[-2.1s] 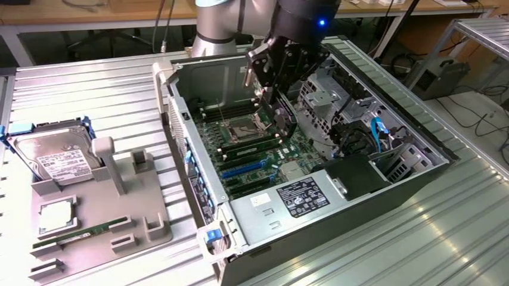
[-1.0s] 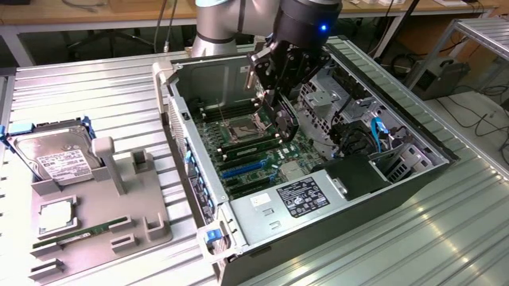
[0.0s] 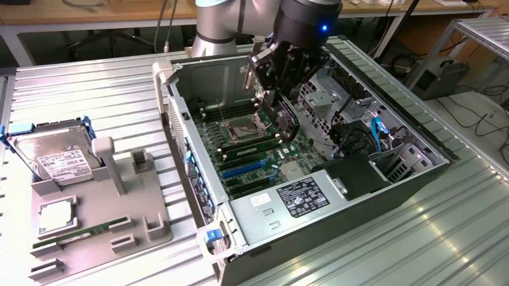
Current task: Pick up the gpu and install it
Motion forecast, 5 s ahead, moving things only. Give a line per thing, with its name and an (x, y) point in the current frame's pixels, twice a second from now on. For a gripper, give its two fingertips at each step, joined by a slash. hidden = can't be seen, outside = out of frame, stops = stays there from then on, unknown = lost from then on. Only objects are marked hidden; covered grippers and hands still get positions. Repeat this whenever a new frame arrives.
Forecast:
graphics card with black fan: (274, 104) (272, 104) (271, 105) (270, 106) (268, 107) (267, 109) (266, 111) (264, 113) (263, 115) (263, 118) (262, 120)
gripper: (280, 101)/(272, 103) (279, 101)/(271, 104) (278, 102)/(271, 105) (277, 103)/(271, 107) (276, 104)/(271, 108) (275, 105)/(271, 110) (275, 106)/(271, 112) (273, 109)/(271, 115) (272, 112)/(271, 119) (271, 116)/(271, 122) (271, 117)/(272, 123)

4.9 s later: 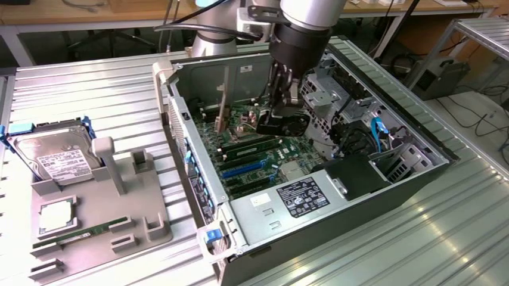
graphics card with black fan: (262, 120) (263, 123) (263, 125) (263, 128) (262, 131) (259, 135) (256, 139) (254, 143) (251, 147) (249, 149) (248, 151)
gripper: (271, 116)/(272, 123) (270, 118)/(272, 125) (270, 120)/(273, 127) (270, 121)/(273, 128) (267, 123)/(271, 130) (265, 128)/(269, 134) (263, 133)/(267, 140) (259, 138)/(262, 145) (256, 142)/(259, 148) (254, 145)/(257, 151) (253, 145)/(257, 152)

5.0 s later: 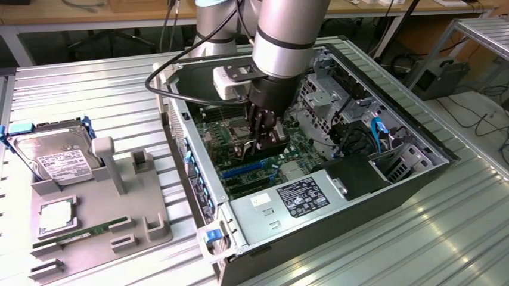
graphics card with black fan: (248, 151) (247, 152) (245, 154) (244, 156) (243, 157) (242, 159) stops
gripper: (253, 145)/(257, 152) (252, 147)/(256, 153) (251, 149)/(254, 155) (250, 150)/(253, 156) (249, 152)/(253, 158) (248, 152)/(252, 159) (248, 153)/(251, 159) stops

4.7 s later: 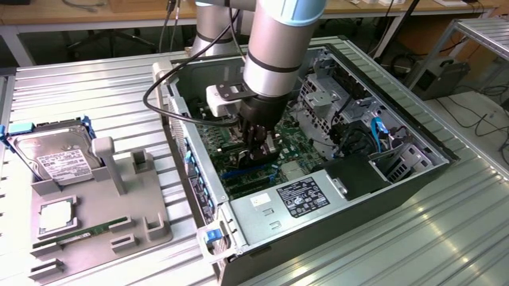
gripper: (246, 155)/(249, 162) (244, 155)/(248, 162) (244, 155)/(247, 161) (244, 156)/(247, 162) (243, 157)/(246, 164) (243, 158)/(246, 165) (242, 155)/(247, 165) (242, 145)/(250, 160) (245, 142)/(250, 153) (247, 146)/(247, 146) (243, 147)/(243, 147)

